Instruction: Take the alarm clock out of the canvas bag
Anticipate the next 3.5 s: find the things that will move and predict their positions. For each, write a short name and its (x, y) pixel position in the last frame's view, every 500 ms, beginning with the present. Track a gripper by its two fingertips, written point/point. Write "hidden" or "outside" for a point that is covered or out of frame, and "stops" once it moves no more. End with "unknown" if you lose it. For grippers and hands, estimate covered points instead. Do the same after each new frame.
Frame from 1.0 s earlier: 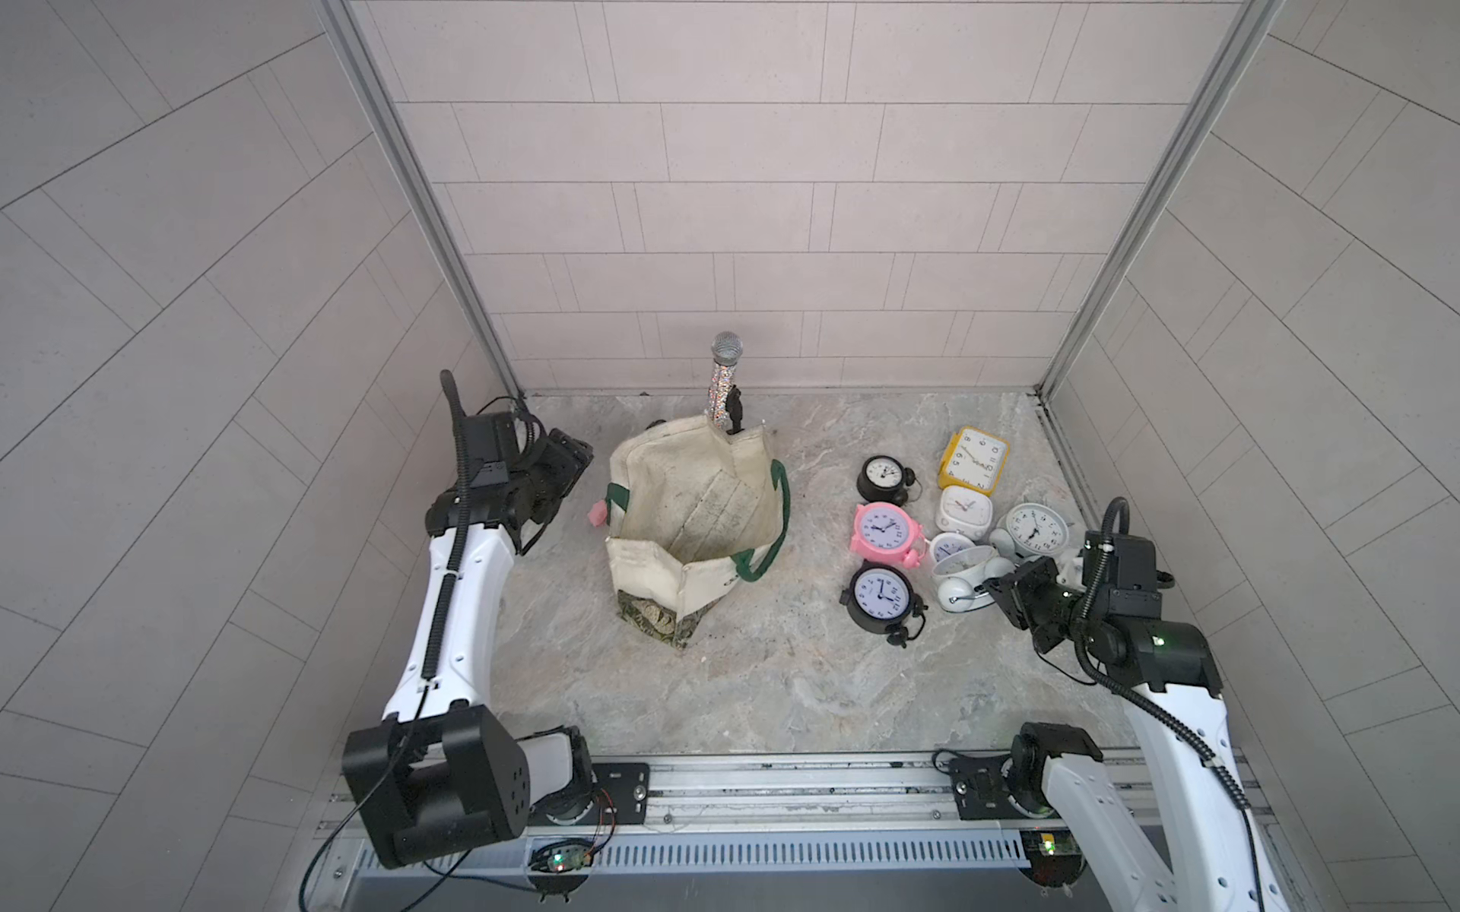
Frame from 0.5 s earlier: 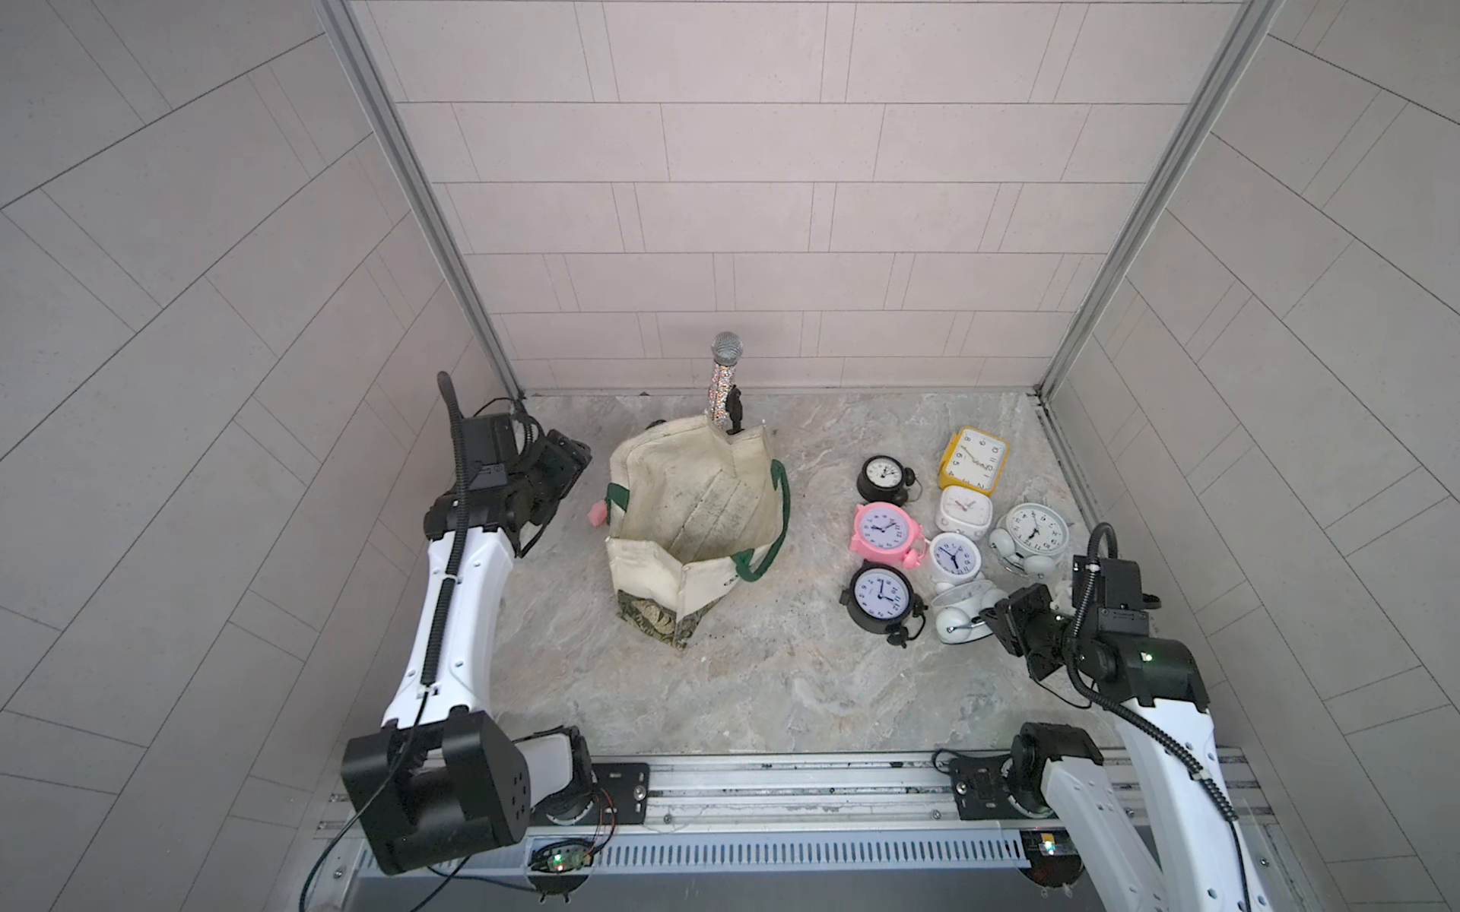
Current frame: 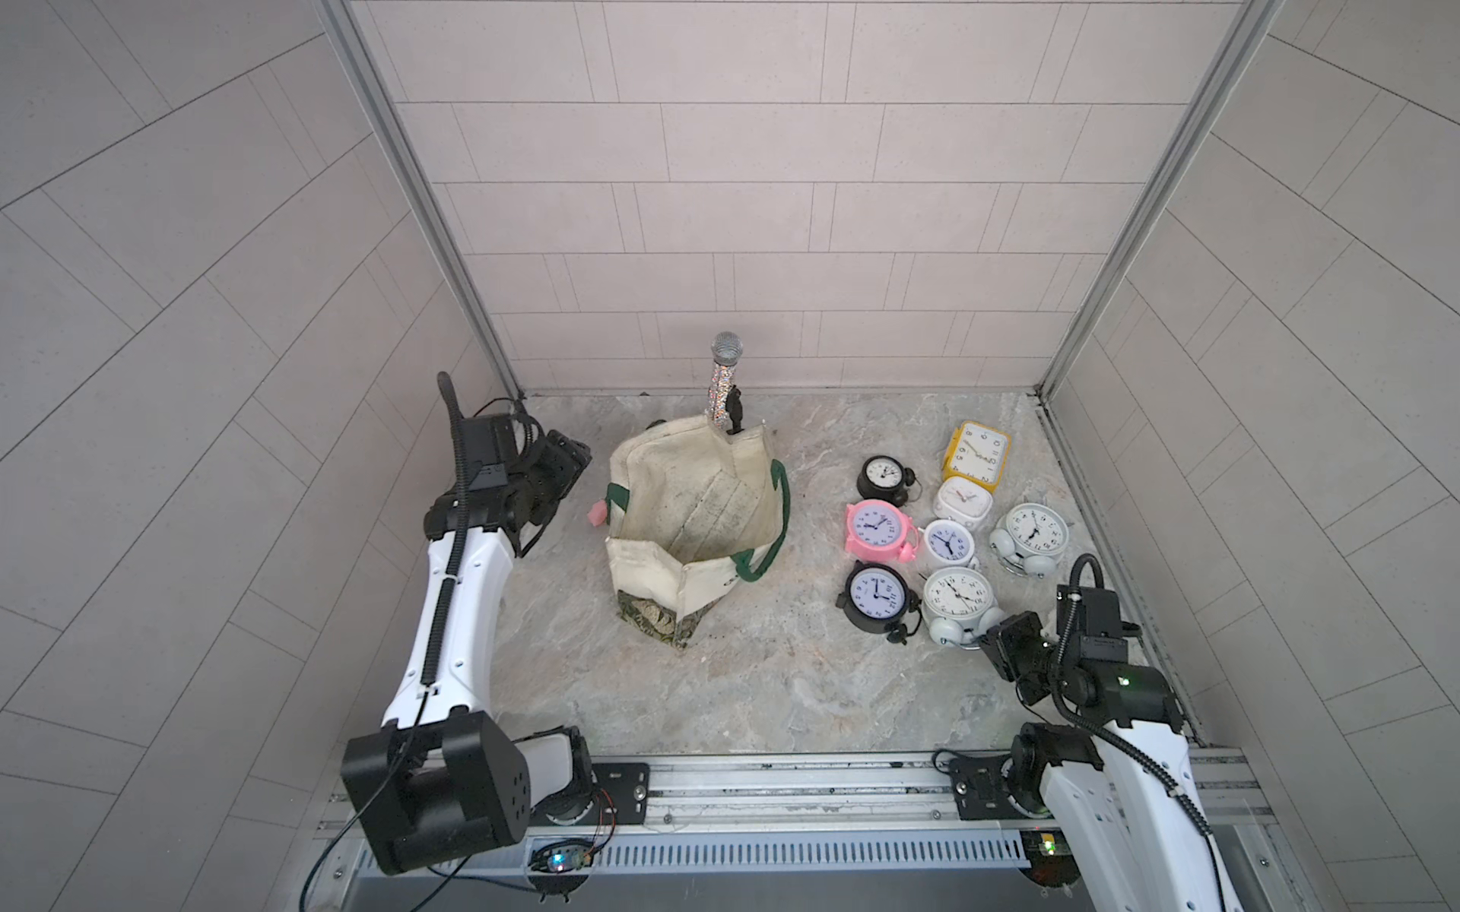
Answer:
left gripper: (589, 465)/(577, 454) (586, 466)/(574, 455) (580, 468)/(569, 457) (567, 471)/(555, 460) (559, 490)/(543, 479) (594, 516)/(573, 507) (601, 521)/(579, 514) (609, 527)/(584, 522)
right gripper: (965, 645)/(979, 634) (969, 643)/(981, 631) (972, 632)/(983, 619) (984, 610)/(995, 596) (987, 497)/(996, 481) (944, 523)/(951, 505) (939, 533)/(945, 514) (935, 544)/(940, 524)

